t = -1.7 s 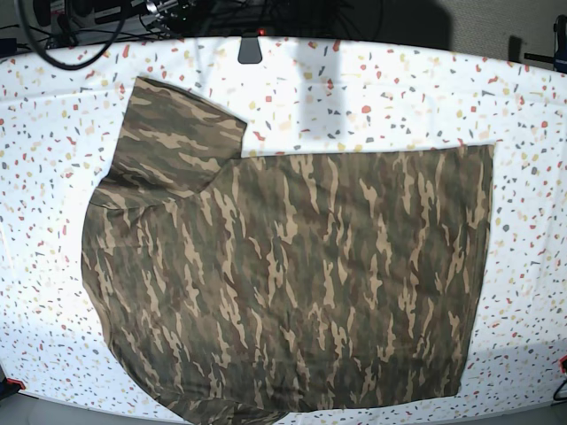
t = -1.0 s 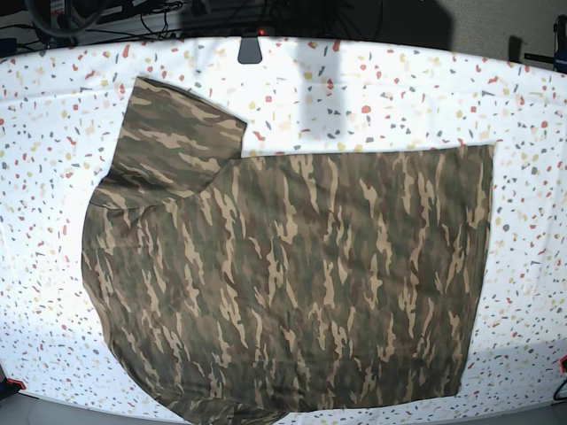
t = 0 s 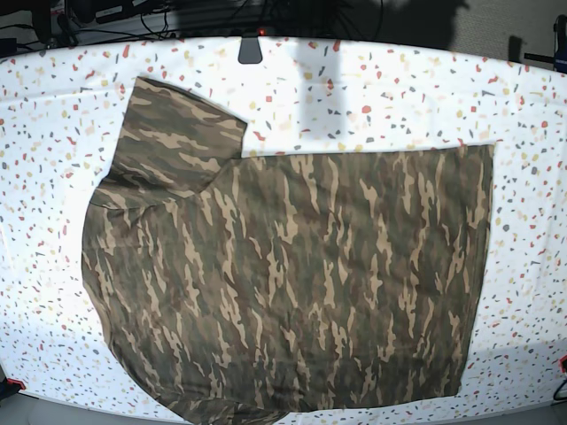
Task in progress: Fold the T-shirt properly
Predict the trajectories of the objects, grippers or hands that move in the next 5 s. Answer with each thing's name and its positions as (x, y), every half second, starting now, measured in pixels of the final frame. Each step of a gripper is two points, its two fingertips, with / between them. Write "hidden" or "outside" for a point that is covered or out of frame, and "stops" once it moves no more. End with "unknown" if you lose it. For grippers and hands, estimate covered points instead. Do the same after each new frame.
robot's left gripper: outside (512, 32)/(488, 22) (491, 127)/(464, 111) (432, 158)/(408, 127) (462, 174)/(452, 145) (476, 148)/(469, 119) (469, 160)/(457, 133) (482, 154)/(474, 135) (472, 152)/(465, 132) (494, 178)/(487, 156) (481, 153)/(477, 129)
robot's right gripper: outside outside/(180, 8) (191, 118)/(166, 143) (203, 122)/(170, 159) (169, 85)/(145, 122) stops

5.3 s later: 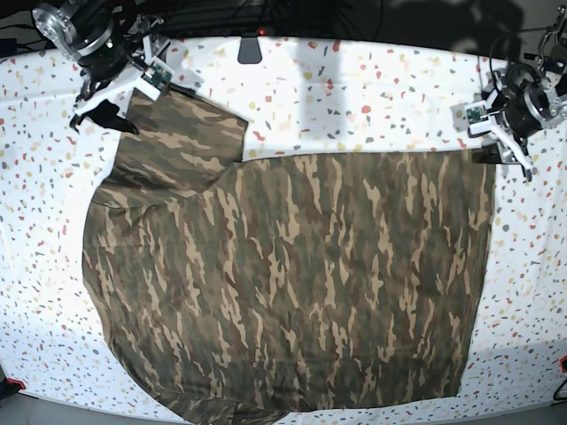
robot's left gripper: (478, 157)/(473, 134) (496, 154)/(491, 132) (474, 171)/(467, 149) (482, 168)/(476, 149) (472, 165)/(468, 152) (463, 161)/(462, 160) (463, 161)/(462, 160) (463, 161)/(462, 160) (463, 161)/(462, 160) (463, 161)/(462, 160) (458, 171)/(458, 170)
robot's right gripper: (171, 87)/(147, 125) (171, 88)/(147, 125) (171, 88)/(147, 125) (171, 88)/(147, 125) (171, 87)/(147, 125) (171, 69)/(151, 107) (172, 76)/(153, 112) (157, 79)/(141, 115) (153, 88)/(144, 108) (153, 97)/(152, 98) (150, 143)/(150, 144)

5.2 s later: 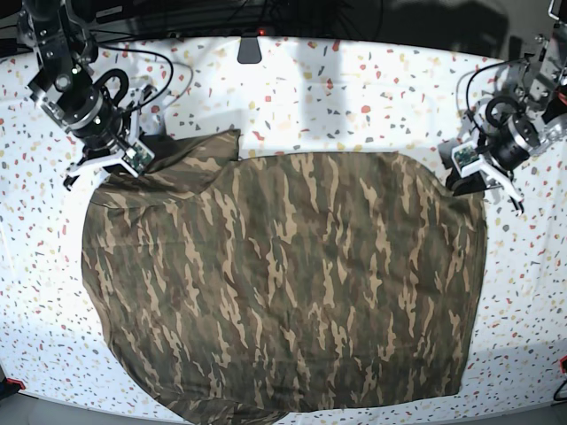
camouflage T-shirt: (278, 279) (280, 291) (282, 304) (283, 311) (287, 314) (290, 314) (290, 314) (291, 315) (293, 317) stops
robot's left gripper: (456, 190)/(455, 189) (438, 230)/(437, 229) (460, 254)/(459, 253) (463, 273)/(462, 272) (466, 264)/(465, 263) (462, 258)/(460, 256) (456, 264)/(455, 263) (480, 274)/(479, 274) (473, 281)/(473, 280) (468, 274)/(468, 272) (463, 298)/(463, 296)
robot's right gripper: (151, 166)/(150, 167) (154, 212)/(153, 212) (155, 280)/(154, 281) (184, 313)/(183, 314) (193, 342)/(192, 343) (190, 363)/(189, 364) (182, 327)/(181, 328) (186, 329)/(185, 330) stops

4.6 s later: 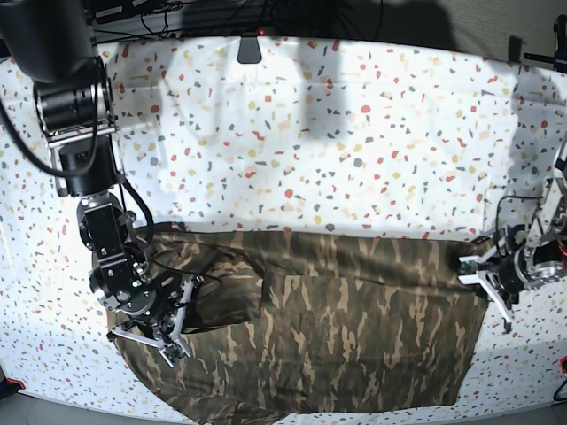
robot's left gripper: (476, 288)/(476, 287) (453, 296)/(453, 295) (469, 286)/(469, 285) (469, 287)/(469, 285) (473, 303)/(473, 302) (494, 334)/(488, 311) (479, 346)/(472, 323) (504, 357)/(485, 342) (495, 295)/(473, 299) (480, 282)/(458, 285) (466, 262)/(449, 261)
robot's right gripper: (185, 331)/(184, 331) (185, 335)/(184, 336) (163, 350)/(162, 351) (182, 362)/(154, 376) (181, 358)/(150, 373) (178, 352)/(147, 367) (176, 349)/(145, 364) (186, 340)/(154, 350) (208, 339)/(177, 341) (207, 275)/(177, 281) (206, 256)/(176, 263)

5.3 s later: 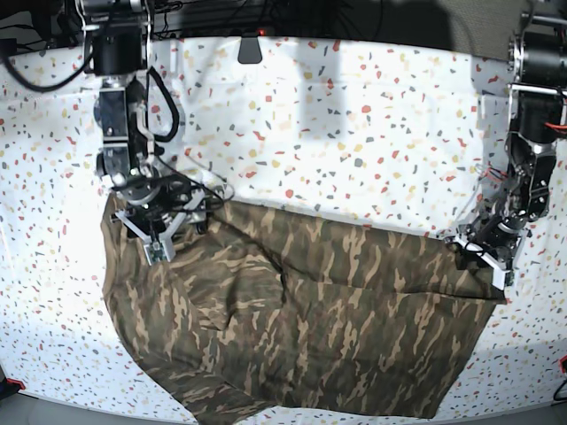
camouflage T-shirt: (289, 311) (276, 297) (275, 296) (275, 296) (275, 296) (275, 296) (277, 294) (287, 285) (292, 273) (296, 259) (297, 254)
robot's left gripper: (467, 249)/(450, 249) (480, 206)/(462, 203) (512, 241)/(495, 237) (503, 253)/(485, 249) (507, 259)/(490, 255) (493, 251)/(476, 247) (490, 249)/(489, 249) (524, 223)/(522, 222) (527, 187)/(526, 186) (523, 153)/(521, 152) (533, 162)/(522, 154)
robot's right gripper: (206, 233)/(176, 242) (192, 188)/(162, 199) (189, 187)/(159, 199) (190, 187)/(159, 199) (190, 187)/(159, 199) (190, 187)/(159, 199) (189, 187)/(159, 199) (180, 186)/(150, 199) (166, 160)/(137, 177) (169, 121)/(140, 138) (171, 119)/(142, 138)

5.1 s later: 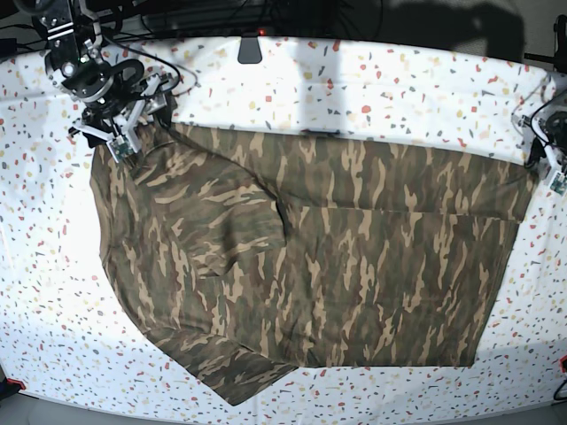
camouflage T-shirt: (297, 253) (297, 254) (297, 254) (297, 254) (293, 248) (285, 235) (283, 230) (283, 230) (276, 222) (261, 210) (252, 203)
robot's left gripper: (542, 168)/(526, 156) outside/(555, 206) (503, 220)/(486, 216) (495, 184)/(481, 182) (466, 171)/(459, 170) (445, 131)/(438, 130) (472, 140)/(447, 130) (476, 184)/(454, 179) (460, 122)/(441, 117) (451, 88)/(430, 78) (448, 105)/(425, 93)
robot's right gripper: (171, 120)/(142, 139) (178, 156)/(147, 173) (210, 179)/(176, 192) (206, 192)/(172, 206) (209, 149)/(177, 162) (192, 109)/(162, 126) (186, 107)/(156, 126) (186, 107)/(156, 125) (177, 95)/(148, 116) (145, 89)/(118, 111) (120, 94)/(91, 112)

